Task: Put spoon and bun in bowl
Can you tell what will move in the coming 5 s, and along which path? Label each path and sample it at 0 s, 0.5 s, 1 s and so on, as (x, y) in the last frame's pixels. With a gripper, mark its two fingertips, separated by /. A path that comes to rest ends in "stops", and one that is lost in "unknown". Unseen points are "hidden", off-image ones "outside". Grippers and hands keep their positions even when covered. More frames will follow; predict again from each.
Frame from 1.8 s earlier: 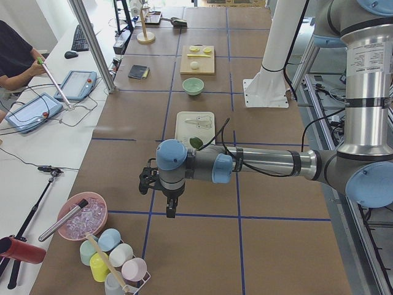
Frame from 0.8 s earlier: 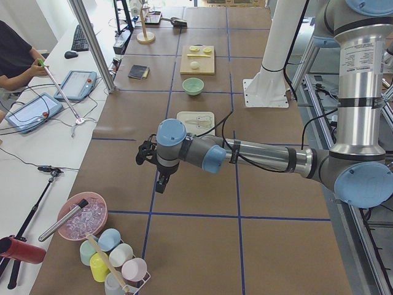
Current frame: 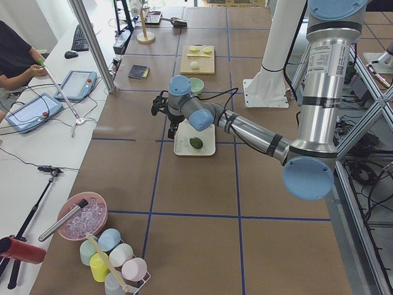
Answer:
white spoon: hidden hidden (200, 122) (200, 122) (200, 122) (198, 120) (194, 116) (191, 112) (189, 104) (188, 91) (189, 89)
robot's left gripper: (174, 133)/(179, 119) (183, 124)/(186, 111) (189, 123)/(191, 111) (192, 126)/(194, 115) (194, 126)/(196, 116) (195, 125)/(196, 119) (195, 121)/(195, 119) (187, 114)/(187, 112) (183, 99)/(183, 97) (185, 91)/(184, 89) (186, 90)/(186, 88)
robot's right gripper: (187, 3)/(187, 0) (186, 9)/(187, 6) (186, 14)/(188, 11) (188, 20)/(190, 17) (188, 21)/(190, 18) (188, 22)/(189, 18) (188, 24)/(190, 20) (189, 33)/(190, 28) (190, 51)/(191, 46) (194, 65)/(195, 58) (195, 67)/(196, 61)

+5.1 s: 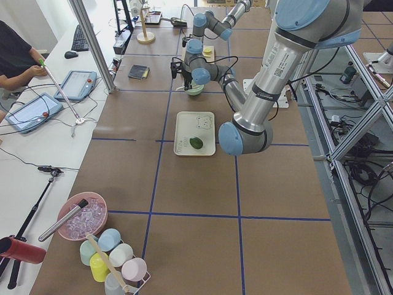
robot's left gripper: (186, 90)/(186, 88) (187, 86)/(186, 84) (186, 83)/(185, 80) (186, 84)/(184, 76) (180, 83)/(178, 70) (173, 93)/(173, 81) (163, 105)/(166, 92) (154, 117)/(159, 105) (150, 129)/(157, 117) (145, 140)/(154, 128) (142, 154)/(152, 142)
robot's right gripper: (195, 68)/(196, 62) (196, 66)/(196, 65) (195, 64)/(195, 63) (193, 63)/(193, 62) (190, 61)/(190, 60) (187, 64)/(187, 63) (188, 74)/(188, 74) (191, 79)/(191, 77) (191, 77)/(191, 73) (192, 75)/(191, 70) (191, 73)/(191, 68)

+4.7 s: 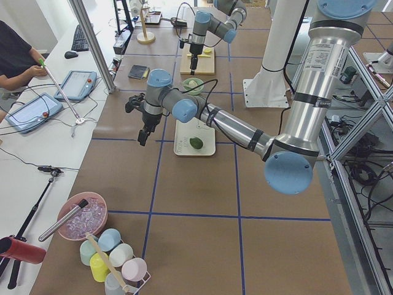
robot's left gripper: (143, 144)/(152, 132) (143, 164)/(154, 151) (150, 193)/(161, 176) (163, 205)/(171, 185) (166, 209)/(172, 187) (168, 209)/(173, 187) (171, 212)/(176, 190) (176, 216)/(181, 195) stops
robot's right gripper: (192, 75)/(191, 70) (190, 69)/(190, 63) (187, 51)/(186, 44) (184, 28)/(182, 22) (187, 13)/(185, 7) (193, 5)/(191, 0) (198, 2)/outside stops

